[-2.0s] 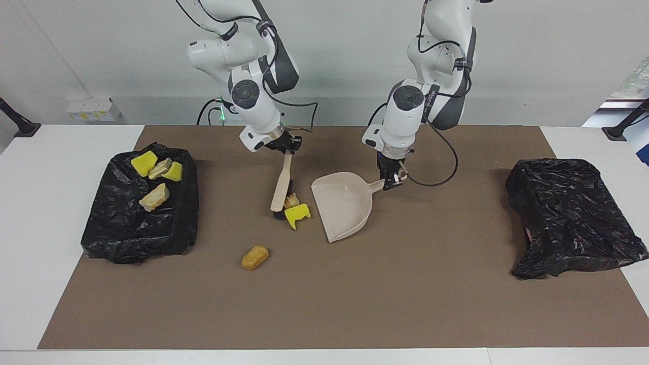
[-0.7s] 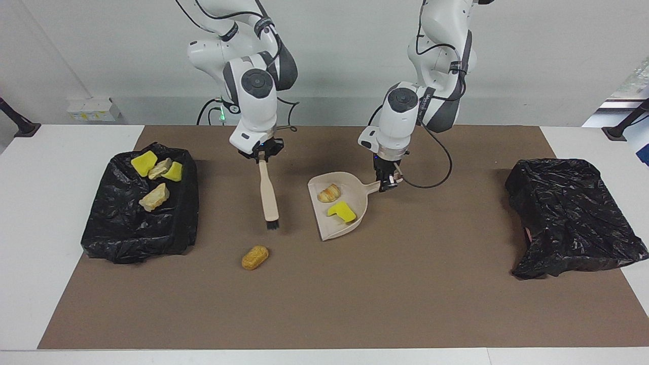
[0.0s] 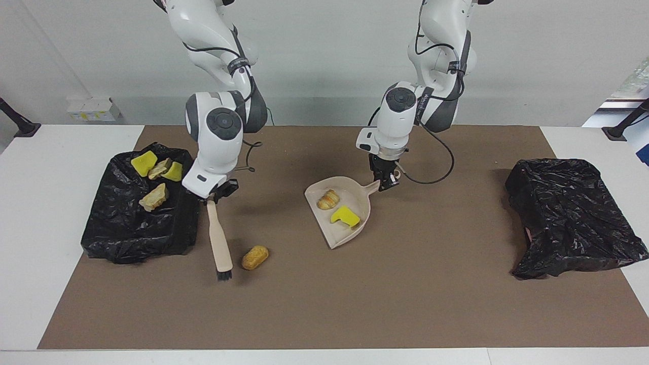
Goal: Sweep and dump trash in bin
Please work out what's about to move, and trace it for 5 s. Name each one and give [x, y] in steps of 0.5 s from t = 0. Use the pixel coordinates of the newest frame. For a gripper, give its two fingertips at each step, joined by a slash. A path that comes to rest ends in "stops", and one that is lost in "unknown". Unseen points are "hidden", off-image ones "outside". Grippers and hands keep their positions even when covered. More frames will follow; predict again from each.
beige hand brush: [219, 242] [228, 258] [286, 234] [305, 214] [300, 227] [304, 227] [311, 215] [307, 198] [311, 176] [322, 156] [326, 157]
beige dustpan: [340, 209] [340, 210] [340, 210] [340, 209] [340, 209] [340, 209] [339, 208] [353, 210] [387, 211] [438, 203] [496, 187]
yellow sponge piece: [346, 216] [347, 217] [348, 216] [347, 215] [346, 216] [346, 216] [349, 212] [365, 212] [400, 215] [450, 209] [509, 195]
small tan bread piece: [328, 200] [329, 202] [329, 201] [329, 200] [328, 201] [328, 201] [329, 198] [342, 198] [375, 198] [422, 189] [479, 173]
golden-brown oblong nugget: [255, 258] [255, 257] [305, 235] [320, 229] [318, 229] [319, 229] [328, 224] [346, 221] [380, 222] [431, 214] [490, 198]
robot's left gripper: [376, 184]/[381, 191] [376, 183]/[381, 190] [376, 182]/[381, 189] [376, 182]/[381, 189] [376, 183]/[380, 190] [376, 183]/[380, 190] [376, 183]/[380, 190] [385, 187]/[389, 194] [429, 191]/[434, 199] [484, 186]/[490, 195] [543, 172]/[548, 181]
robot's right gripper: [206, 203]/[215, 202] [216, 219]/[225, 217] [276, 196]/[284, 194] [293, 177]/[300, 175] [286, 190]/[293, 188] [269, 206]/[277, 203] [307, 173]/[314, 171] [292, 163]/[300, 161] [306, 140]/[314, 140] [316, 128]/[323, 128] [322, 133]/[329, 133]

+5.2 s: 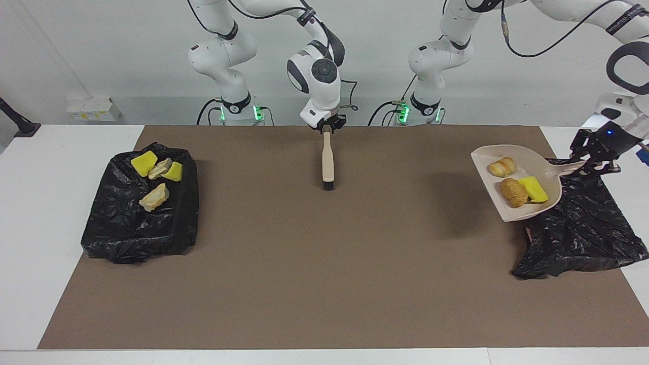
beige dustpan: [519, 180] [571, 187] [605, 189] [616, 186] [621, 181] [586, 192] [538, 205] [480, 214] [417, 215] [363, 230] [341, 246]
yellow sponge piece: [532, 190] [587, 192] [614, 196] [591, 206] [587, 206] hidden hidden [586, 206] stops
small tan bread piece: [502, 167] [550, 174] [578, 180] [553, 198] [548, 201] hidden hidden [548, 201] stops
golden-brown oblong nugget: [513, 192] [566, 200] [590, 204] [571, 216] [570, 218] hidden hidden [570, 218] stops
robot's left gripper: [569, 166]/[575, 175] [628, 161]/[636, 170] outside outside outside [636, 147]/[647, 154] [572, 159]/[584, 164] [488, 165]/[500, 168] [415, 159]/[426, 161] [353, 184]/[363, 184] [333, 203]/[343, 203]
robot's right gripper: [323, 133]/[332, 133] [316, 143]/[340, 143] [291, 150]/[320, 149] [230, 144]/[264, 146] [200, 137]/[236, 143] [198, 140]/[235, 144] [185, 131]/[222, 135] [175, 123]/[212, 127] stops

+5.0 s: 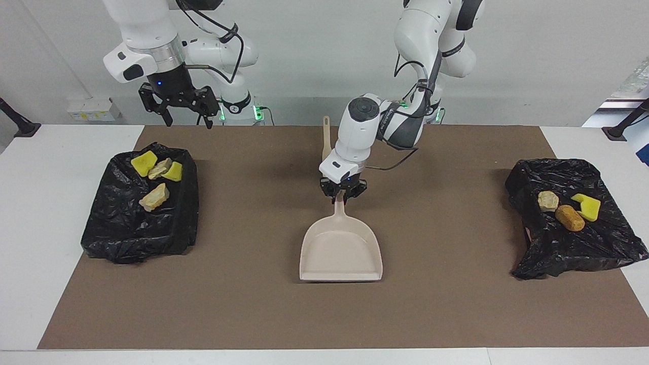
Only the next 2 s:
robot's left gripper: [334, 203]/[343, 203] [332, 205]/[358, 205] [382, 217]/[412, 215] [455, 214]/[487, 215] [493, 191]/[527, 194]

